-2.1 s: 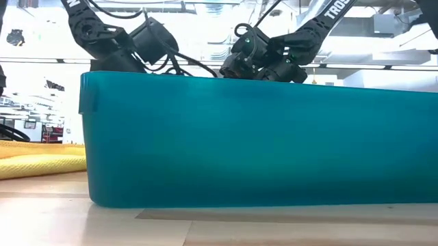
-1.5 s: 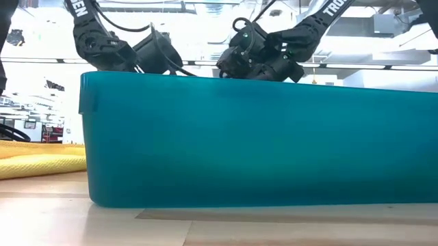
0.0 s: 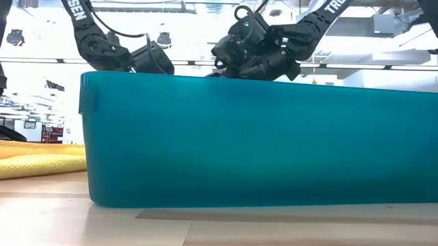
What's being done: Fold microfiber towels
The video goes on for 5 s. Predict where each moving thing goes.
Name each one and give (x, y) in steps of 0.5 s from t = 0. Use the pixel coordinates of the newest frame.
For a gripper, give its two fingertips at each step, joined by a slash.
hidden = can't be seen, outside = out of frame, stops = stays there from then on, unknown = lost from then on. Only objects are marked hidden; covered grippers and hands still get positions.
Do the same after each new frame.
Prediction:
left gripper: (171, 150)/(183, 145) (174, 150)/(186, 145) (172, 146)/(185, 142) (169, 141)/(182, 138) (165, 148)/(178, 145) (165, 152)/(174, 150) (160, 142)/(171, 140) (157, 149)/(171, 146) (161, 156)/(171, 154) (164, 156)/(168, 154) (164, 146)/(168, 145)
right gripper: (207, 87)/(211, 90) (193, 107)/(197, 110) (187, 130)/(193, 133) (180, 131)/(189, 135) (178, 127)/(188, 131) (178, 126)/(188, 131) (177, 124)/(187, 128) (177, 124)/(186, 128) (178, 123)/(188, 127) (178, 124)/(188, 128) (178, 140)/(188, 144)

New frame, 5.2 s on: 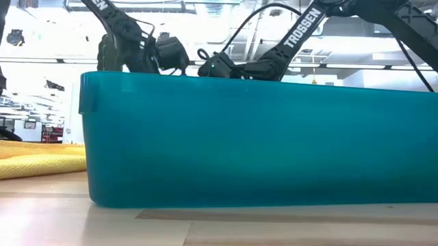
left gripper: (164, 142)/(168, 141) (168, 109)/(172, 108) (162, 108)/(166, 107) (178, 111)/(182, 109) (180, 129)/(184, 127) (172, 139)/(176, 138) (168, 143)/(172, 142) (168, 143)/(172, 142) (166, 143)/(173, 141) (171, 136)/(183, 131) (184, 125)/(197, 118)
right gripper: (178, 146)/(188, 150) (181, 152)/(185, 154) (172, 126)/(177, 128) (241, 113)/(246, 114) (261, 126)/(269, 127) (255, 134)/(267, 135) (252, 142)/(266, 143) (254, 147)/(269, 149) (251, 142)/(266, 143) (242, 136)/(256, 138) (236, 134)/(250, 137)

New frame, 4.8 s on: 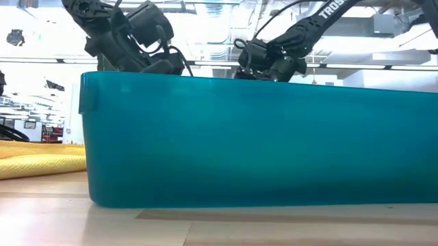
left gripper: (182, 124)/(195, 118) (187, 126)/(199, 119) (185, 133)/(198, 127) (183, 142)/(195, 136) (180, 151)/(192, 146) (173, 144)/(187, 139) (174, 147)/(189, 141) (180, 154)/(189, 150) (183, 154)/(187, 153) stops
right gripper: (237, 134)/(250, 137) (235, 134)/(248, 137) (240, 138)/(253, 141) (248, 143)/(260, 146) (255, 148)/(266, 151) (259, 152)/(270, 155) (251, 144)/(262, 148) (250, 149)/(259, 152) (253, 143)/(260, 146) (260, 72)/(266, 74) (261, 122)/(269, 125)

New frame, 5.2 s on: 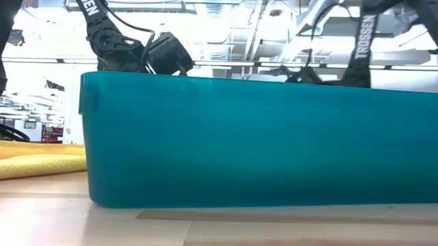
left gripper: (183, 154)/(187, 153) (198, 124)/(203, 122) (168, 139)/(172, 137) (145, 143)/(149, 141) (141, 150)/(145, 148) (144, 153)/(148, 151) (148, 153)/(152, 151) (153, 150)/(159, 147) (172, 136)/(181, 131) (190, 120)/(201, 115) (187, 114)/(200, 108)
right gripper: (261, 142)/(271, 145) (248, 120)/(259, 124) (250, 156)/(257, 159) (211, 85)/(216, 89) (220, 93)/(225, 96) (207, 116)/(213, 119) (197, 143)/(204, 146) (193, 133)/(202, 137) (206, 115)/(217, 119) (242, 142)/(253, 146) (243, 153)/(253, 156)

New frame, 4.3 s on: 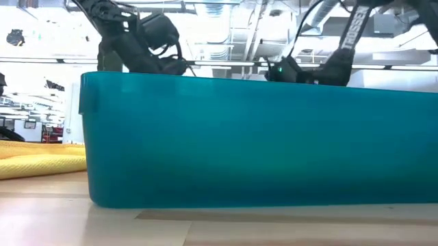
left gripper: (192, 123)/(201, 118) (188, 116)/(200, 111) (194, 124)/(208, 119) (193, 132)/(204, 128) (192, 140)/(200, 136) (192, 146)/(197, 143) (192, 146)/(197, 143) (192, 146)/(197, 143) (191, 146)/(198, 143) (190, 146)/(198, 143) (192, 128)/(204, 123)
right gripper: (242, 138)/(253, 142) (243, 149)/(253, 152) (243, 156)/(253, 159) (234, 148)/(245, 151) (226, 140)/(237, 144) (223, 136)/(235, 140) (237, 146)/(249, 150) (242, 151)/(253, 154) (241, 149)/(252, 153) (240, 148)/(250, 152) (243, 151)/(251, 154)

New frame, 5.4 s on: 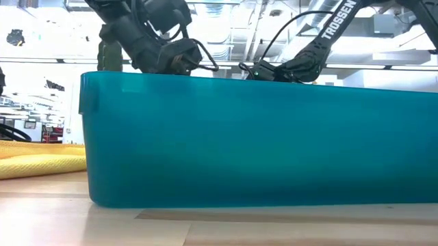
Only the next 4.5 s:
left gripper: (193, 113)/(208, 107) (170, 118)/(193, 115) (180, 135)/(200, 130) (186, 127)/(204, 121) (187, 129)/(204, 123) (186, 156)/(201, 150) (189, 152)/(201, 148) (193, 149)/(201, 145) (181, 147)/(190, 143) (186, 142)/(195, 138)
right gripper: (246, 153)/(252, 155) (246, 153)/(252, 155) (246, 153)/(252, 155) (247, 154)/(253, 156) (248, 154)/(253, 156) (248, 154)/(253, 156) (252, 154)/(258, 156) (257, 154)/(262, 156) (262, 154)/(267, 156) (263, 154)/(268, 156)

